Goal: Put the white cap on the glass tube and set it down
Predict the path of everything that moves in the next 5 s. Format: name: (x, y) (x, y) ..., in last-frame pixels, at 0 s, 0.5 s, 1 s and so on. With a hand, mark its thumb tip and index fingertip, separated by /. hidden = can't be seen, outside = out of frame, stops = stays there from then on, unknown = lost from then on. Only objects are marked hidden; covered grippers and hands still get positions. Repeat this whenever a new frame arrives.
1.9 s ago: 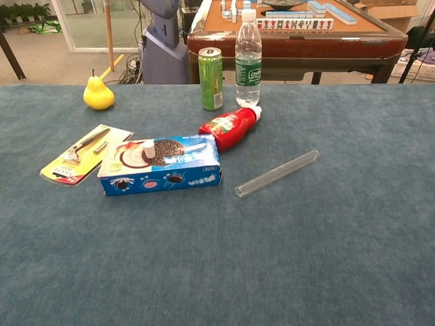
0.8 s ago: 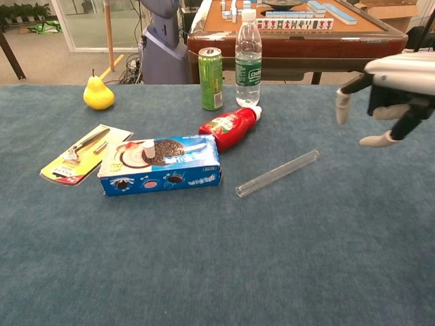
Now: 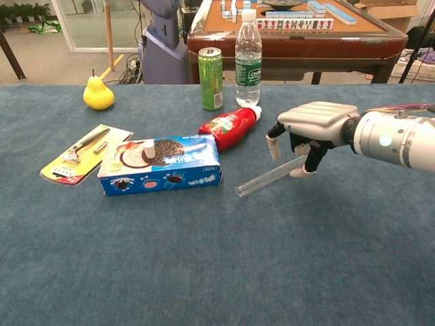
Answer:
clear glass test tube: (277, 173) (277, 173) (277, 173) (278, 173) (283, 150) (330, 100) (375, 79) (391, 85) (397, 91) (399, 95) (401, 95)
left robot hand: outside outside outside outside outside (29, 95)/(55, 68) (95, 117)/(121, 93) (132, 140)/(153, 123) (145, 148)/(161, 134) (146, 151)/(156, 140) (146, 151)/(153, 141)
right robot hand: (292, 174)/(277, 160) (289, 179)/(275, 166) (283, 178)/(272, 169) (281, 178)/(272, 170) (285, 156)/(277, 147) (329, 106)/(321, 95) (376, 85)/(367, 73) (392, 91)/(382, 79) (399, 98)/(389, 86) (400, 101)/(390, 89) (402, 101)/(392, 89)

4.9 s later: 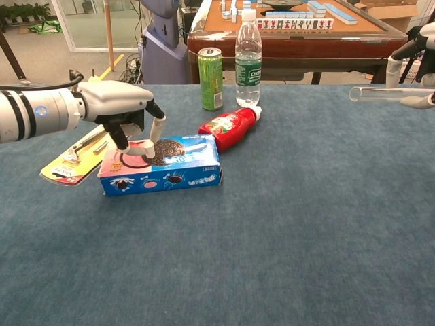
clear glass test tube: (401, 95) (401, 96) (392, 94) (319, 107) (261, 103) (250, 99) (241, 96) (239, 97) (236, 99) (239, 105) (249, 124)
small white cap: (149, 149) (150, 148) (135, 122) (125, 44) (176, 36) (195, 37) (212, 40) (214, 47) (215, 53) (212, 73) (206, 126)
left robot hand: (145, 151)/(153, 141) (148, 150)/(155, 141) (132, 124)/(138, 114) (119, 46)/(126, 33) (170, 38)/(177, 24) (190, 40)/(197, 25) (207, 43)/(213, 26) (211, 50)/(217, 32) (212, 57)/(218, 40) (203, 61)/(213, 29) (170, 60)/(185, 3)
right robot hand: (402, 101)/(391, 89) (402, 102)/(392, 90) (394, 100)/(384, 88) (323, 115)/(315, 104) (265, 113)/(260, 103) (254, 109)/(250, 98) (244, 106)/(241, 95) (240, 104)/(238, 94) (237, 105)/(235, 94) (240, 109)/(237, 98) (252, 129)/(246, 118)

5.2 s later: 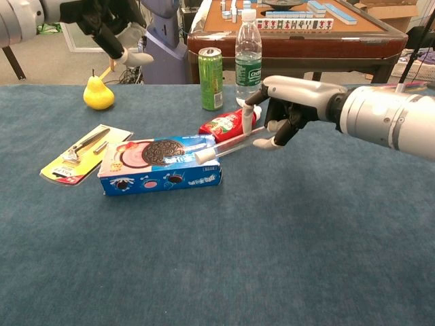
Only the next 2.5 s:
clear glass test tube: (251, 139) (250, 173) (256, 194) (260, 196) stops
small white cap: (205, 156) (203, 187) (207, 213) (210, 219) stops
left robot hand: (152, 59)/(167, 0) (142, 69)/(170, 4) (141, 71)/(170, 7) (112, 73)/(138, 14) (37, 88)/(61, 42) outside
right robot hand: (254, 143)/(247, 133) (250, 179)/(244, 169) (254, 201)/(245, 179) (291, 157)/(285, 135) (394, 89)/(404, 82) outside

